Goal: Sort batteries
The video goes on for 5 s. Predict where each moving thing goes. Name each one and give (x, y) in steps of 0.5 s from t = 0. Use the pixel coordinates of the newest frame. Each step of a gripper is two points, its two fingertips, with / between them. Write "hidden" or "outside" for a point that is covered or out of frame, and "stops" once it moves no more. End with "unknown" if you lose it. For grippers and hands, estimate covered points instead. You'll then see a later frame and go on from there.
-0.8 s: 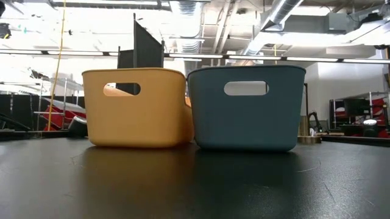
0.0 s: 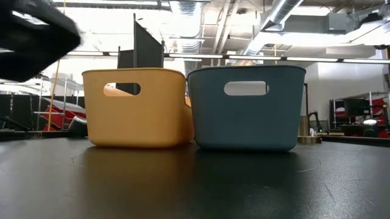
black and copper battery: hidden (69, 181) (75, 177) (82, 173) (72, 161) (64, 131) (84, 79) (100, 44) hidden hidden hidden
left gripper: (76, 30)/(80, 42) (64, 200)/(118, 173) (87, 197)/(125, 182) (93, 192)/(121, 180) (81, 177)/(102, 169) (69, 144)/(85, 138) (90, 88)/(100, 83) (121, 57)/(127, 54) (144, 76)/(153, 74) (153, 73)/(159, 70) (121, 33)/(123, 31)
right gripper: outside outside outside outside outside outside outside outside outside (235, 12)/(232, 9) (253, 22)/(252, 20)

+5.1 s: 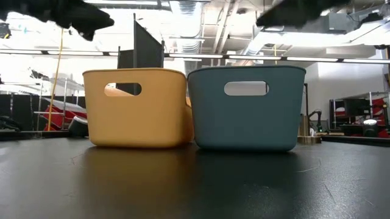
left gripper: (113, 23)/(113, 21) (102, 40)/(102, 38) (96, 49)/(96, 47) stops
right gripper: (257, 25)/(257, 23) (277, 47)/(276, 44) (293, 60)/(292, 57) (302, 60)/(301, 57) stops

